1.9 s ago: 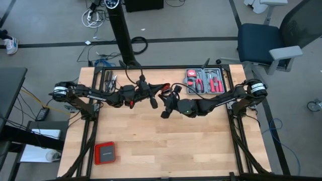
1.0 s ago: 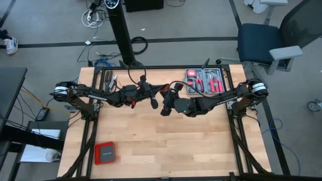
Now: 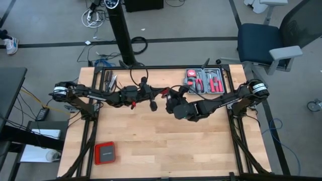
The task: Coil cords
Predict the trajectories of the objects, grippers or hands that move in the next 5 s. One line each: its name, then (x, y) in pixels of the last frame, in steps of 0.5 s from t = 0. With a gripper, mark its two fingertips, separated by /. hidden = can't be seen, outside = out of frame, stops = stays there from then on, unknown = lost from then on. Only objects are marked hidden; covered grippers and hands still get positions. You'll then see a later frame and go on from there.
red cord wound on a spool: (166, 92) (164, 93) (163, 94) (163, 105) (164, 114) (165, 118) (165, 121) (165, 123) stops
robot's left gripper: (164, 90)/(164, 90) (162, 90)/(162, 90) (163, 90)/(163, 90) (163, 100)/(163, 100) (165, 113)/(165, 113) (167, 116)/(167, 116) (167, 118)/(167, 118) (167, 119)/(167, 119) stops
robot's right gripper: (170, 88)/(170, 88) (171, 90)/(171, 90) (170, 91)/(170, 91) (169, 102)/(169, 102) (171, 117)/(171, 117) (172, 120)/(172, 120) (172, 124)/(172, 124) (173, 125)/(173, 124) (174, 125)/(174, 124) stops

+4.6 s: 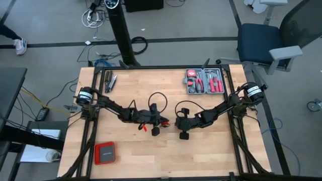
robot's left gripper: (167, 120)/(167, 120) (167, 120)/(167, 121) (167, 120)/(167, 121) (166, 118)/(167, 123) (166, 119)/(167, 124) (165, 117)/(166, 122) (165, 117)/(166, 122) (161, 113)/(161, 118) (139, 125)/(136, 131) (131, 123)/(128, 129) (130, 120)/(127, 125)
robot's right gripper: (175, 125)/(175, 124) (175, 125)/(175, 123) (175, 125)/(175, 123) (175, 125)/(175, 123) (175, 125)/(175, 123) (176, 123)/(176, 121) (177, 122)/(177, 121) (181, 120)/(181, 118) (198, 120)/(198, 119) (208, 114)/(208, 113) (209, 113)/(208, 112)

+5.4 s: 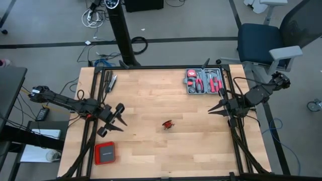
robot's right gripper: (209, 113)/(208, 112) (205, 116)/(205, 115) (201, 122)/(200, 121) (201, 123)/(200, 121) (202, 121)/(202, 120) stops

